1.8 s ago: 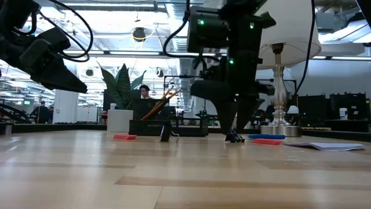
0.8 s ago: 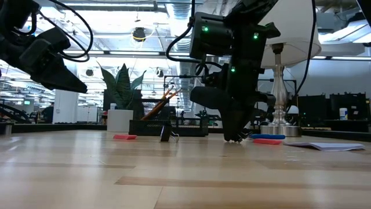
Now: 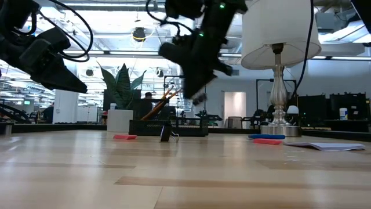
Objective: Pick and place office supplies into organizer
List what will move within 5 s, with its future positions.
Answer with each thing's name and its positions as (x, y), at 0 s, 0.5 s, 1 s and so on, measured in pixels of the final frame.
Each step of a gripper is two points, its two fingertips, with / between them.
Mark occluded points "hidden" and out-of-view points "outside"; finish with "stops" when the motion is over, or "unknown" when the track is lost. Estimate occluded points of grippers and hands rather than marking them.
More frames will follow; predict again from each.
black binder clip: (198, 99) (170, 82) (162, 75) (147, 95) (148, 117) (148, 128) stops
robot's left gripper: (86, 92)/(85, 90) (86, 92)/(85, 90) (86, 92)/(85, 90) (85, 92)/(85, 90) (86, 92)/(85, 90) (85, 92)/(85, 90) (86, 92)/(85, 90) (86, 92)/(85, 90) (87, 91)/(84, 91) (89, 86)/(91, 83) (90, 83)/(86, 77)
robot's right gripper: (188, 100)/(189, 100) (162, 81)/(162, 81) (153, 74)/(153, 74) (137, 100)/(137, 100) (141, 100)/(141, 100) (141, 97)/(148, 100) (204, 78)/(209, 80) (258, 60)/(259, 56) (283, 76)/(285, 70) (291, 86)/(294, 80) (286, 89)/(290, 83)

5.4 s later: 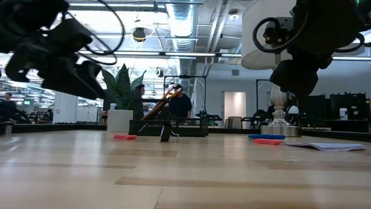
robot's left gripper: (106, 97)/(97, 98) (128, 98)/(116, 103) (148, 103)/(133, 110) (166, 99)/(152, 106) (164, 111)/(149, 116) (168, 120)/(152, 124) (173, 119)/(157, 123) (173, 119)/(157, 124) (173, 128)/(156, 132) (171, 138)/(155, 141) (164, 138)/(163, 138)
robot's right gripper: (283, 91)/(287, 85) (284, 92)/(287, 86) (285, 93)/(289, 88) (285, 97)/(288, 92) (286, 97)/(289, 91) (287, 98)/(290, 92) (290, 98)/(292, 92) stops

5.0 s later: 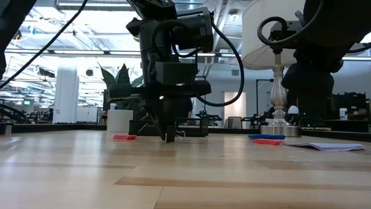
black binder clip: (173, 134) (168, 125) (166, 117) (159, 100) (157, 100) (159, 128) stops
robot's left gripper: (164, 138)/(163, 138) (159, 125)/(159, 125) (162, 114)/(162, 114) (152, 99)/(152, 99) (151, 97)/(151, 97) (147, 95)/(146, 97) (147, 95)/(145, 97) (160, 33)/(160, 33) (123, 39)/(120, 38) (119, 89)/(117, 89) (122, 101)/(119, 101)
robot's right gripper: (290, 99)/(292, 93) (290, 99)/(292, 93) (289, 99)/(292, 93) (289, 99)/(292, 94) (289, 100)/(292, 94) (289, 100)/(292, 94) (289, 100)/(292, 94) (287, 100)/(290, 94) (281, 98)/(285, 92) stops

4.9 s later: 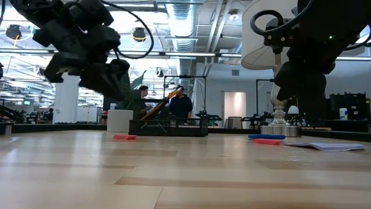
robot's left gripper: (123, 98)/(121, 98) (129, 106)/(120, 109) (130, 133)/(120, 138) (128, 136)/(117, 140) (127, 135)/(116, 136) (135, 147)/(124, 148) (131, 150)/(120, 151) (125, 146)/(114, 149) (121, 146)/(109, 149) (126, 141)/(114, 144) (124, 142)/(110, 147)

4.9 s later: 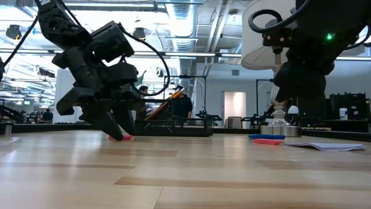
pink eraser: (121, 137) (119, 137) (117, 137) (115, 138) (114, 138) (111, 138) (110, 137) (105, 136) (101, 135) stops
robot's left gripper: (126, 141)/(113, 145) (118, 145)/(104, 149) (113, 147)/(100, 150) (107, 147)/(106, 148) (104, 136)/(104, 136) (107, 129)/(107, 130) (106, 142)/(106, 142) (80, 146)/(80, 146) (80, 146)/(80, 146) (96, 124)/(91, 124) (109, 123)/(96, 127)

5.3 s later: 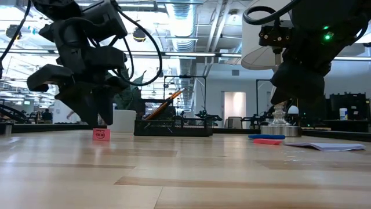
pink eraser: (101, 135) (101, 135) (100, 135) (127, 118) (149, 105) (151, 111) (154, 124) (156, 129) stops
robot's left gripper: (110, 124)/(96, 126) (106, 140)/(91, 143) (104, 141)/(103, 142) (138, 116)/(138, 116) (150, 109)/(150, 109) (154, 107)/(154, 108) (154, 104)/(151, 110) (142, 113)/(137, 119) (147, 116)/(143, 114) (126, 47)/(111, 32) (109, 31)/(88, 17)
robot's right gripper: (274, 103)/(276, 97) (274, 103)/(276, 97) (274, 103)/(276, 97) (274, 103)/(276, 97) (274, 103)/(276, 97) (273, 103)/(275, 98) (273, 103)/(275, 98) (271, 101)/(274, 96) (268, 101)/(274, 97) (272, 107)/(278, 105) (290, 113)/(294, 113)

